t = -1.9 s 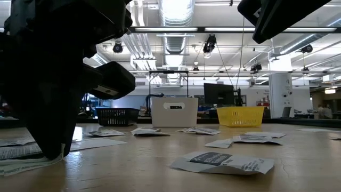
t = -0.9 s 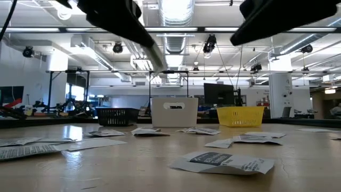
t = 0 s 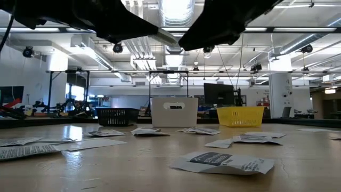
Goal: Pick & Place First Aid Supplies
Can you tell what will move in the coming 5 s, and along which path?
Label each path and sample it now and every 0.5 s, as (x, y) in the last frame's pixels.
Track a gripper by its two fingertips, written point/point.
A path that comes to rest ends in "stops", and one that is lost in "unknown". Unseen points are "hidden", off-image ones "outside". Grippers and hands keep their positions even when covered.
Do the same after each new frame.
white packet with green print: (164, 37) (166, 41) (166, 41) (157, 90) (152, 123) (155, 129) (155, 129) (155, 129) (155, 129) (153, 129) (151, 129)
robot's left gripper: (157, 32)/(157, 32) (160, 35)/(160, 35) (161, 38)/(161, 38) (161, 39)/(161, 39) (156, 53)/(157, 53) (144, 77)/(145, 79) (146, 88)/(150, 84) (145, 91)/(150, 87) (147, 108)/(152, 107) (145, 120)/(151, 119) (144, 127)/(150, 127)
robot's right gripper: (179, 46)/(184, 49) (168, 45)/(173, 50) (170, 49)/(170, 50) (178, 61)/(178, 61) (181, 65)/(181, 65) (182, 66)/(183, 66) (192, 60)/(193, 60) (195, 62)/(195, 62) stops

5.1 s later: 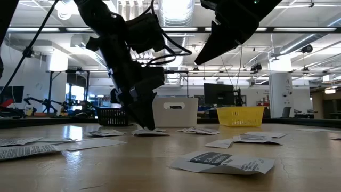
white packet with green print: (151, 129) (150, 129) (151, 129) (153, 125) (156, 113) (162, 96) (169, 87) (177, 74) (183, 65) (186, 58) (186, 55)
robot's left gripper: (145, 128)/(150, 129) (145, 126)/(151, 126) (147, 125)/(149, 125) (149, 124)/(149, 124) (152, 105)/(152, 105) (158, 79)/(158, 79) (164, 78)/(164, 78) (170, 69)/(170, 69) (175, 58)/(175, 58) (179, 50)/(179, 50) (180, 49)/(180, 49)
robot's right gripper: (197, 64)/(197, 64) (197, 64)/(197, 64) (197, 64)/(197, 64) (197, 65)/(198, 65) (205, 70)/(205, 70) (214, 70)/(214, 70) (215, 79)/(215, 79) (195, 63)/(196, 65) (186, 55)/(188, 59) stops

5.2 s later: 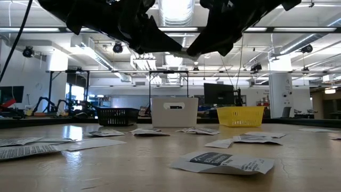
white packet with green print: (185, 54) (185, 55) (187, 58) (200, 68) (221, 79) (233, 91) (235, 107) (237, 113) hidden hidden hidden
robot's left gripper: (180, 49)/(180, 49) (180, 48)/(180, 48) (180, 49)/(180, 48) (177, 54)/(179, 52) (155, 57)/(155, 57) (139, 64)/(137, 64) (130, 73)/(128, 73) (130, 73)/(128, 73) (130, 74)/(128, 74) (123, 80)/(120, 81) (113, 85)/(108, 83)
robot's right gripper: (188, 54)/(188, 55) (191, 60)/(191, 60) (192, 63)/(192, 63) (200, 72)/(200, 73) (227, 78)/(227, 78) (236, 93)/(236, 93) (240, 109)/(240, 109) (240, 111)/(240, 111) (241, 111)/(241, 111) (239, 109)/(242, 108) (237, 93)/(240, 93)

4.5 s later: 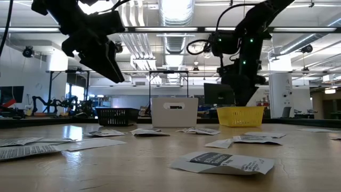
small packet with dark print: (104, 133) (104, 133) (104, 133) (104, 133) (104, 133) (104, 133) (104, 133) (102, 133) (94, 133) (94, 130) (100, 114)
robot's left gripper: (122, 80)/(119, 81) (111, 85)/(107, 83) (99, 78)/(96, 72) (94, 93)/(94, 91) (96, 108)/(101, 108) (98, 119)/(104, 122) (99, 123)/(103, 124) (96, 131)/(99, 133) (87, 137)/(88, 138) (87, 137)/(87, 137) (101, 110)/(101, 110)
robot's right gripper: (238, 108)/(241, 107) (237, 92)/(240, 92) (250, 85)/(253, 85) (266, 87)/(269, 87) (274, 87)/(276, 87) (275, 87)/(276, 88) (274, 87)/(276, 88) stops

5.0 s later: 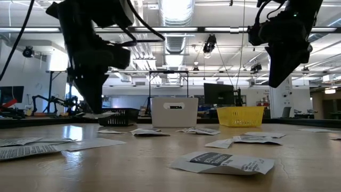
small packet with dark print: (99, 115) (106, 107) (114, 99) (118, 101) (119, 106) hidden hidden hidden hidden hidden hidden
robot's left gripper: (100, 113)/(100, 113) (120, 85)/(120, 85) (117, 86)/(117, 86) (116, 98)/(116, 98) (115, 103)/(115, 103) (113, 101)/(118, 103) (120, 90)/(126, 92) (130, 81)/(133, 83) (114, 75)/(114, 74) (82, 72)/(79, 68) (70, 84)/(67, 81)
robot's right gripper: (272, 86)/(274, 87) (278, 86)/(279, 87) (274, 82)/(275, 83) (271, 80)/(272, 82) (270, 80)/(272, 82) (272, 81)/(273, 83) (291, 79)/(291, 81) (302, 76)/(302, 78) (279, 47)/(278, 51) (240, 8)/(239, 13) outside/(243, 1)

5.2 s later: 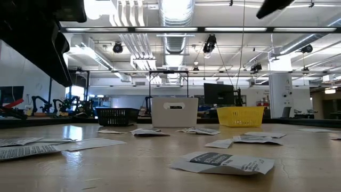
flat white bandage packet: (265, 134) (265, 134) (265, 134) (265, 134) (265, 134) (265, 134) (255, 134) (236, 134) (231, 134) (232, 133) (232, 132)
robot's left gripper: (71, 84)/(68, 82) (71, 86)/(68, 86) (82, 82)/(80, 83) (146, 63)/(146, 62) (182, 74)/(183, 73) (196, 92)/(197, 92) (198, 93)/(198, 93) (199, 105)/(199, 105) (220, 127)/(220, 127) (210, 137)/(210, 137) (207, 142)/(207, 142)
robot's right gripper: (263, 15)/(260, 17) (299, 65)/(294, 65) (301, 82)/(295, 82) (294, 84)/(291, 83) (292, 103)/(290, 101) (274, 122)/(273, 121) (263, 138)/(264, 137) (244, 137)/(245, 136) (241, 134)/(242, 134) (243, 131)/(243, 131) (247, 100)/(249, 101)

